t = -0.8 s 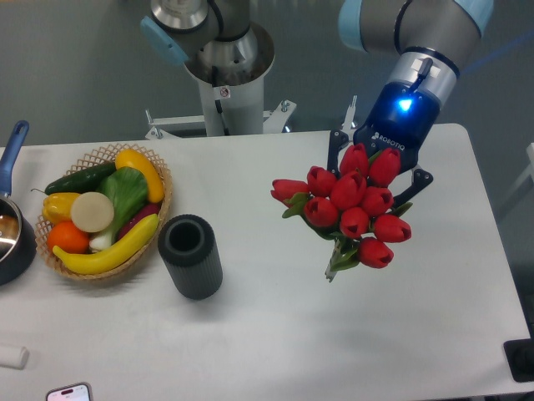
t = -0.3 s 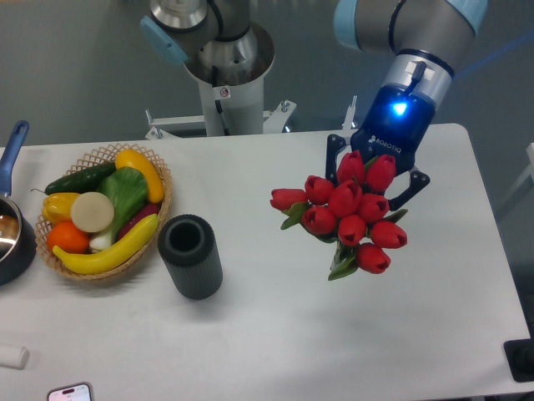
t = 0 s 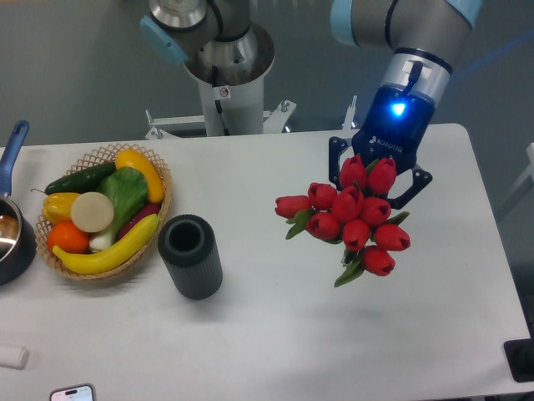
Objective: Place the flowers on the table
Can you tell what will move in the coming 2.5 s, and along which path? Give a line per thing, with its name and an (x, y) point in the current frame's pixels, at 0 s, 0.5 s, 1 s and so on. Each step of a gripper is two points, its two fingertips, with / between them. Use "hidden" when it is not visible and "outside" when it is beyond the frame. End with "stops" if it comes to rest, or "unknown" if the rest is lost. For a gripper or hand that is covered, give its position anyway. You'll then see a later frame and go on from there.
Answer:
red tulip bouquet: (349, 218) (352, 233) (352, 266) (352, 298) (352, 331) (352, 331)
gripper: (366, 232)/(337, 220) (376, 236)/(347, 226) (375, 248)/(348, 240) (366, 263)/(345, 255) (365, 271)/(342, 261) (400, 274)/(353, 252)

